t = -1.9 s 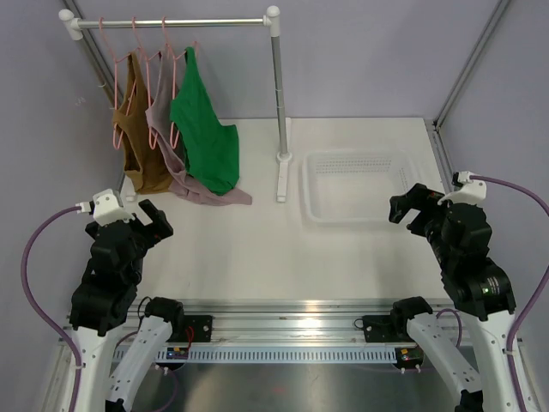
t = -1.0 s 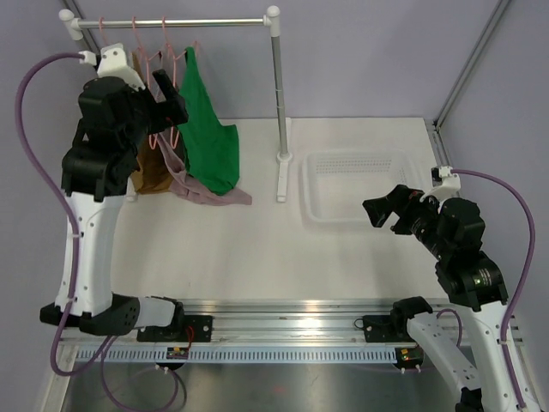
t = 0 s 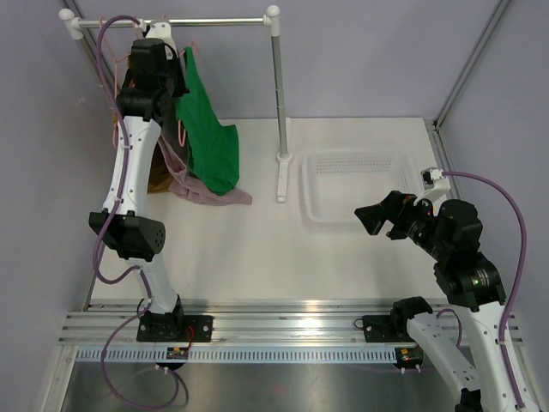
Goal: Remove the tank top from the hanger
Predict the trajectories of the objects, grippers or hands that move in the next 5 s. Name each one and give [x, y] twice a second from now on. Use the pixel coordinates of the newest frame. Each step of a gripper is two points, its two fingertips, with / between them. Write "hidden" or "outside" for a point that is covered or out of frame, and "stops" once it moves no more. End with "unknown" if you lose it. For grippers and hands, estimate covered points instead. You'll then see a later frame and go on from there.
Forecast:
green tank top: [208, 129] [209, 125] [208, 113] [229, 170] [238, 202] [244, 218] [245, 219] [247, 218] [247, 216] [252, 229] [257, 241]
pink hanger: [183, 82] [184, 75] [189, 70] [219, 148] [230, 197] [236, 221] [237, 221] [236, 222] [228, 213] [212, 159] [204, 122]
robot's left gripper: [177, 81]/[178, 81] [180, 73]/[180, 73] [184, 66]/[184, 66] [213, 148]/[213, 148] [234, 218]/[234, 218] [233, 220]/[233, 220] [234, 220]/[234, 220] [233, 223]/[233, 223] [221, 226]/[221, 226] [213, 191]/[213, 191] [192, 136]/[192, 136]
robot's right gripper: [357, 210]/[381, 210] [357, 210]/[382, 209] [356, 210]/[382, 209] [341, 203]/[359, 199] [278, 207]/[295, 204] [263, 194]/[282, 192] [261, 187]/[278, 185] [278, 182]/[278, 182] [300, 172]/[300, 172] [293, 200]/[293, 200] [300, 224]/[300, 224]

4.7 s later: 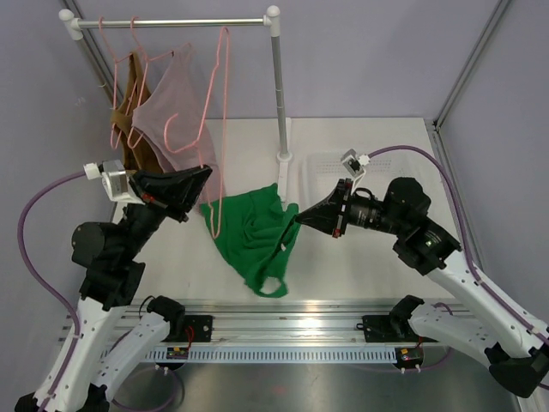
green tank top: [254, 236] [259, 244] [265, 252] [267, 255] [267, 255] [267, 255] [265, 256] [276, 245] [326, 166] [353, 188] [353, 189]
pink hanger: [206, 133] [202, 116] [199, 100] [209, 71] [216, 82] [220, 82] stops
robot's left gripper: [208, 165]/[208, 166] [202, 142]/[202, 142] [206, 117]/[206, 117] [210, 67]/[210, 67] [213, 82]/[220, 78] [169, 120]/[196, 105] [145, 197]/[176, 187] [136, 213]/[168, 201] [136, 215]/[168, 203] [136, 215]/[168, 203] [124, 176]/[159, 164]
robot's right gripper: [297, 216]/[297, 216] [280, 232]/[280, 232] [265, 242]/[289, 234] [277, 239]/[300, 230] [279, 241]/[304, 231] [259, 252]/[284, 238] [263, 268]/[265, 267] [271, 220]/[271, 220] [347, 148]/[348, 148] [362, 170]/[362, 170] [349, 171]/[379, 169]

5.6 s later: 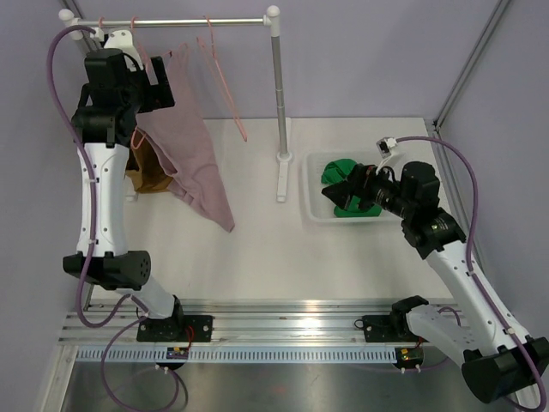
mauve tank top: [184, 142] [185, 143] [187, 143] [185, 139] [193, 172] [209, 227] [213, 243] [217, 244] [221, 240] [228, 237] [268, 248]
pink hanger: [156, 83] [157, 83] [157, 82] [153, 77] [167, 130] [197, 216] [209, 241] [211, 245] [216, 247] [209, 203] [177, 150]
robot's left gripper: [129, 96]/[166, 90] [143, 85]/[158, 82] [156, 84]/[156, 83] [151, 69]/[151, 69] [168, 127]/[168, 127] [199, 216]/[199, 216] [216, 242]/[216, 243] [216, 242]/[216, 242] [217, 247]/[217, 247] [213, 220]/[213, 220] [177, 143]/[177, 143]
robot's right gripper: [324, 190]/[344, 186] [321, 202]/[337, 195] [322, 202]/[337, 195] [324, 204]/[339, 195] [320, 202]/[332, 195] [254, 234]/[269, 222] [235, 217]/[256, 213] [248, 207]/[248, 207] [277, 196]/[277, 196] [285, 205]/[285, 205] [291, 219]/[291, 219]

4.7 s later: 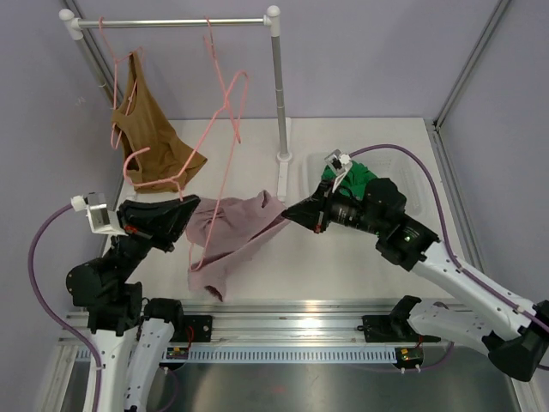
mauve tank top: [232, 238] [293, 256] [286, 260] [285, 261] [285, 261] [285, 261] [285, 261] [282, 261] [285, 219] [347, 180] [352, 188]
pink hanger: [201, 170] [161, 137] [178, 157] [184, 105] [191, 77] [197, 77] [201, 83] stops
robot's left gripper: [197, 195]/[197, 195] [170, 150]/[170, 150] [182, 165]/[182, 165] [184, 103]/[184, 103] [192, 70]/[192, 70] [198, 79]/[201, 78] [157, 111]/[189, 100] [150, 193]/[182, 185] [138, 212]/[171, 202] stops
robot's right gripper: [283, 211]/[283, 211] [279, 221]/[279, 221] [258, 236]/[282, 231] [288, 217]/[316, 212] [294, 225]/[322, 218] [285, 240]/[311, 230] [269, 260]/[295, 245] [273, 263]/[275, 261] [280, 212]/[283, 211] [355, 154]/[359, 153] [343, 188]/[347, 188]

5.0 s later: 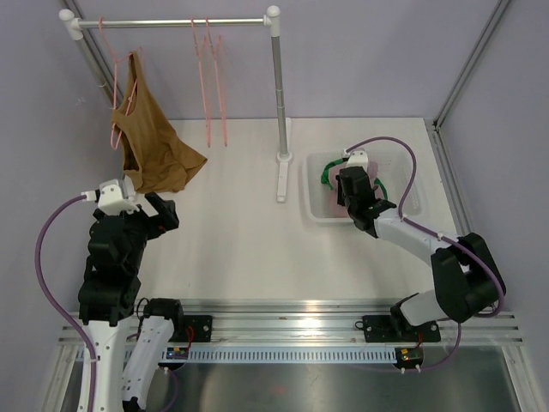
brown tank top: [154, 136] [154, 136] [154, 136] [154, 136] [154, 136] [156, 136] [158, 131] [162, 141] [183, 194] [211, 235] [228, 243]
pink hanger: [122, 83] [122, 83] [122, 83] [122, 83] [122, 83] [123, 83] [126, 75] [132, 91] [164, 167] [221, 232] [246, 248]
robot's left gripper: [139, 211]/[172, 201] [118, 182]/[154, 169] [105, 122]/[145, 110] [99, 93]/[133, 85] [115, 86]/[127, 84] [124, 88]/[124, 88] [126, 78]/[126, 78] [135, 76]/[135, 76] [160, 166]/[160, 166] [221, 241]/[221, 241] [254, 253]/[254, 253]
robot's right gripper: [344, 188]/[348, 188] [330, 180]/[359, 180] [332, 188]/[359, 183] [319, 223]/[337, 213] [316, 229]/[331, 218] [317, 230]/[331, 218] [318, 230]/[332, 218] [318, 229]/[332, 217] [318, 224]/[330, 214] [289, 227]/[301, 225] [279, 233]/[295, 228]

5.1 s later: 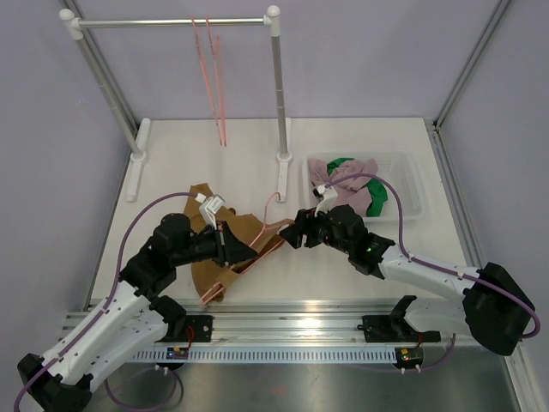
brown tank top: [232, 243] [234, 239] [234, 237] [234, 235] [239, 235] [254, 249] [274, 260] [270, 265] stops
pink hanger: [250, 249] [248, 243] [244, 242] [237, 242] [234, 224] [229, 155] [169, 151] [173, 153] [175, 99] [183, 70] [191, 77]
robot's left gripper: [257, 252]/[257, 252] [250, 246]/[250, 246] [246, 246]/[246, 246] [233, 247]/[233, 248] [225, 242]/[225, 242] [232, 176]/[232, 176] [163, 165]/[163, 165] [180, 155]/[180, 155] [178, 92]/[178, 91] [187, 71]/[187, 71] [189, 92]/[203, 85]
robot's right gripper: [281, 232]/[296, 227] [282, 226]/[295, 220] [280, 211]/[288, 207] [295, 190]/[295, 190] [296, 190]/[296, 190] [291, 218]/[291, 218] [268, 239]/[268, 239] [264, 248]/[290, 236] [270, 245]/[295, 233] [269, 248]/[294, 234] [266, 255]/[291, 241]

